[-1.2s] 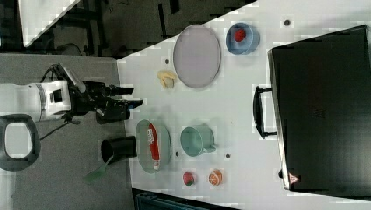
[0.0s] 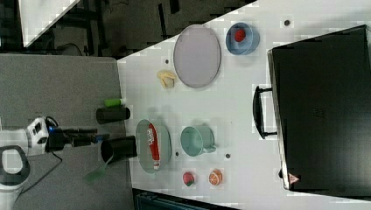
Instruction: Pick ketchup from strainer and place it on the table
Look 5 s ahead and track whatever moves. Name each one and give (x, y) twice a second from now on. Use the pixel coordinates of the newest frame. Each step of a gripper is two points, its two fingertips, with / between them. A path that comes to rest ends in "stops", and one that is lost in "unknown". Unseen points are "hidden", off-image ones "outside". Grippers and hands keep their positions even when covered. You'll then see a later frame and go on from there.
red ketchup bottle: (153, 145) (153, 145) (153, 145) (153, 145) (152, 144) (144, 144) (123, 143) (109, 140) (147, 113) (185, 104) (210, 113)
black robot gripper: (97, 131)/(109, 137) (116, 133)/(124, 137) (134, 135)/(140, 138) (153, 137)/(155, 138) (154, 138)/(156, 138) (146, 138)/(150, 138) (126, 137)/(133, 137) (113, 134)/(122, 133) (154, 110)/(161, 109) (192, 103)/(199, 101) (217, 113)/(224, 109)

